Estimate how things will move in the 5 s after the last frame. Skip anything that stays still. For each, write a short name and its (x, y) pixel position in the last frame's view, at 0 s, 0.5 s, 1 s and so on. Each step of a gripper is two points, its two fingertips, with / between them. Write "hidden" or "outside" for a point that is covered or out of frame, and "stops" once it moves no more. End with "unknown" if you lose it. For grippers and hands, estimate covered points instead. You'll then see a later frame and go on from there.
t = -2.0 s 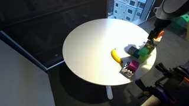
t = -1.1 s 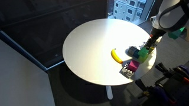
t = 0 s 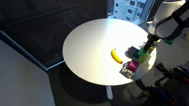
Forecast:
green cube: (143, 52) (143, 52) (144, 52) (144, 49) (143, 47) (143, 46) (143, 49) (143, 53) (143, 56) (143, 57) (140, 57)
gripper: (149, 46)/(144, 52) (148, 49)/(144, 54) (147, 50)/(145, 53) (147, 47)/(144, 50) (147, 43)/(144, 47) (147, 43)/(144, 47) (146, 45)/(144, 50) (147, 49)/(145, 55) (147, 53)/(146, 59) (146, 53)/(145, 60) (144, 53)/(143, 60)

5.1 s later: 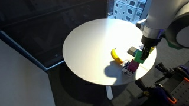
green cube: (140, 57) (139, 57) (139, 57) (139, 58) (139, 58) (138, 59) (137, 60) (137, 61) stops
gripper: (144, 53)/(142, 59) (143, 53)/(142, 59) (143, 54)/(142, 60) (143, 54)/(142, 60) (143, 55)/(141, 61) (142, 55)/(140, 62) (141, 57)/(139, 63) (140, 57)/(138, 63) (140, 58)/(138, 64) (141, 54)/(138, 65) (140, 54)/(136, 65)

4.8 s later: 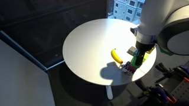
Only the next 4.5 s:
gripper: (141, 55)/(137, 65) (139, 52)/(135, 63) (138, 45)/(133, 56) (140, 41)/(133, 52) (150, 43)/(143, 55) (161, 40)/(155, 53) (168, 35)/(162, 48) (169, 33)/(162, 46) stops

